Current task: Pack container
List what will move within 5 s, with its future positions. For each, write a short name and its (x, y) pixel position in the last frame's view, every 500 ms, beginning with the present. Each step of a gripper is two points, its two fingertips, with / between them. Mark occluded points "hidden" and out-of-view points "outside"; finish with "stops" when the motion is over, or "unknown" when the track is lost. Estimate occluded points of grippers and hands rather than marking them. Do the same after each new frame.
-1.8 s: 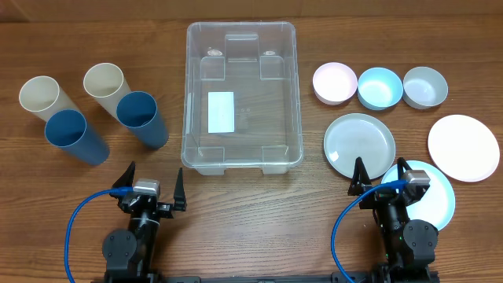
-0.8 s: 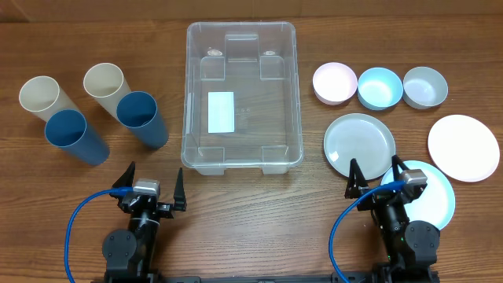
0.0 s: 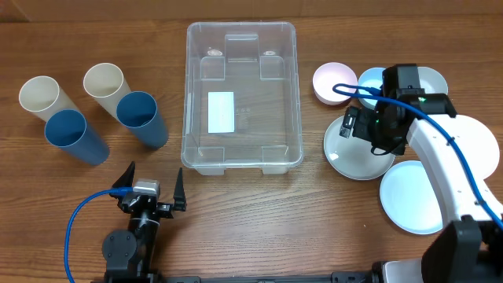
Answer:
grey plate: (359, 146) (359, 146) (355, 145) (345, 147) (315, 130) (272, 98) (247, 111) (241, 128) (246, 132) (251, 135) (246, 136)
robot's right gripper: (341, 130)/(378, 142) (371, 131)/(406, 144) (364, 152)/(391, 162) (374, 161)/(374, 161) (388, 131)/(389, 131) (337, 89)/(337, 89) (274, 109)/(275, 109) (276, 124)/(276, 124) (262, 127)/(281, 124) (319, 106)/(354, 109) (313, 139)/(345, 142)

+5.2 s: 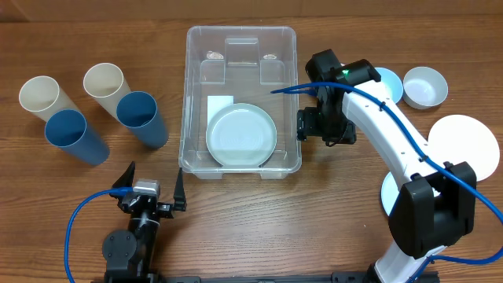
light blue plate: (418, 199) (418, 199) (418, 199) (375, 160) (332, 121) (289, 83) (271, 97) (253, 111) (243, 125) (243, 129) (244, 130)
robot's right gripper: (303, 139)/(335, 141) (377, 120)/(410, 142) (386, 165)/(402, 179) (391, 173)/(391, 173) (373, 116)/(373, 116) (261, 113)/(261, 113) (223, 141)/(223, 141) (227, 135)/(227, 135) (223, 146)/(225, 145) (205, 135)/(230, 116) (428, 62)/(464, 91)

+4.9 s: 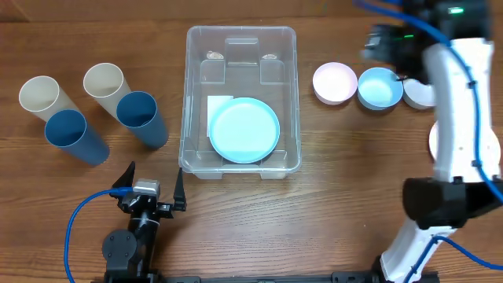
pale pink plate: (464, 146) (464, 146) (456, 116) (447, 87) (418, 69) (306, 100) (241, 121) (243, 126) stops
robot's right gripper: (375, 58)/(414, 75) (479, 154)/(495, 191) (459, 176)/(462, 187) (462, 165)/(462, 165) (415, 92)/(415, 92) (276, 114)/(276, 114) (277, 125)/(277, 125) (273, 126)/(283, 127) (335, 60)/(365, 71) (430, 80)/(449, 102) (426, 106)/(432, 113)

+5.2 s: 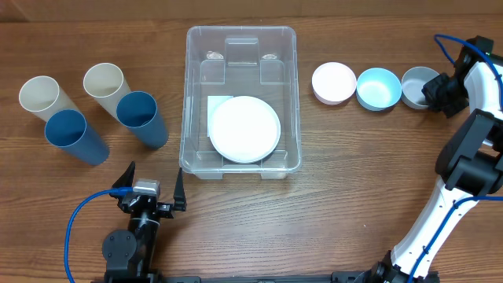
grey bowl: (422, 87) (367, 73) (254, 58) (251, 68) (260, 76) stops
light blue bowl: (379, 89) (376, 90) (376, 90) (376, 90) (376, 90) (376, 90) (380, 86) (388, 78) (308, 33) (258, 56) (259, 65)
robot's right gripper: (429, 108)/(429, 108) (456, 59)/(456, 59) (268, 51)/(270, 51) (282, 65)/(284, 65) (274, 53)/(298, 52) (407, 34)/(434, 58) (389, 96)/(409, 113) (400, 101)/(400, 101) (335, 42)/(335, 42) (279, 61)/(279, 61) (271, 62)/(289, 62)

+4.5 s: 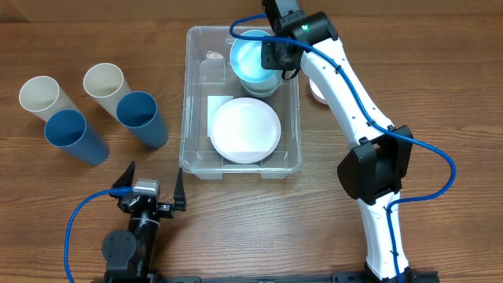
light blue bowl: (255, 57) (259, 66) (263, 74) stops
pink bowl: (332, 83) (332, 83) (332, 83) (332, 84) (332, 84) (320, 66) (295, 31) (252, 61) (260, 66) (263, 72) (263, 72)
robot's right gripper: (279, 60)/(279, 60) (270, 62)/(290, 62) (271, 31)/(305, 33) (352, 65)/(377, 80) (348, 95)/(355, 100) (358, 84)/(358, 84) (301, 42)/(301, 42) (275, 69)/(275, 69) (271, 64)/(293, 68) (269, 51)/(305, 57) (439, 20)/(475, 51)

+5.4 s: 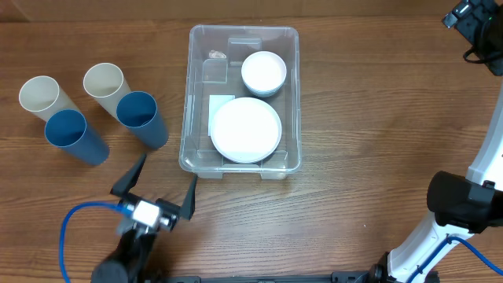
dark blue cup: (142, 119) (142, 119) (142, 119) (142, 119) (142, 123) (140, 117) (144, 86) hidden (216, 60) stops
robot's left gripper: (147, 156)/(195, 174) (133, 135)/(187, 155) (145, 95)/(189, 99) (144, 115)/(177, 111) (161, 119)/(161, 119) (151, 108)/(151, 107) (175, 75)/(175, 75) (220, 49)/(220, 49) (228, 55)/(228, 55) stops

